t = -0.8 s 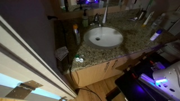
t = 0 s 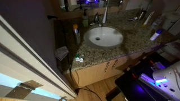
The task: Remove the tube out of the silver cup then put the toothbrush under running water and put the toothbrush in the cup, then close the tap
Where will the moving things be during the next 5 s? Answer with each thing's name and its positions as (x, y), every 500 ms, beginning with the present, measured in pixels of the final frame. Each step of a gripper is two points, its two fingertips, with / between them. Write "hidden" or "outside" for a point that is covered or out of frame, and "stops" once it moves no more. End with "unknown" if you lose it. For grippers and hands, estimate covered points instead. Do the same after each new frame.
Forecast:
gripper: (118, 6)/(107, 5) (114, 10)/(104, 10) (108, 10)/(99, 9) (106, 13)/(97, 13) (102, 14)/(94, 14) (101, 14)/(93, 14) (101, 15)/(94, 15) (99, 15)/(96, 15) (99, 16)/(97, 16) (100, 19)/(97, 19) (101, 20)/(98, 20)

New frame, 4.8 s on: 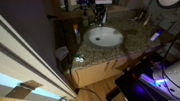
gripper: (100, 19)/(97, 20) (106, 24)/(100, 25) (107, 19)/(99, 20) (107, 16)/(98, 16) (103, 19)/(95, 19) (100, 21)/(97, 20) (99, 20)/(97, 20) (100, 20)/(98, 20) (100, 20)/(98, 20) stops

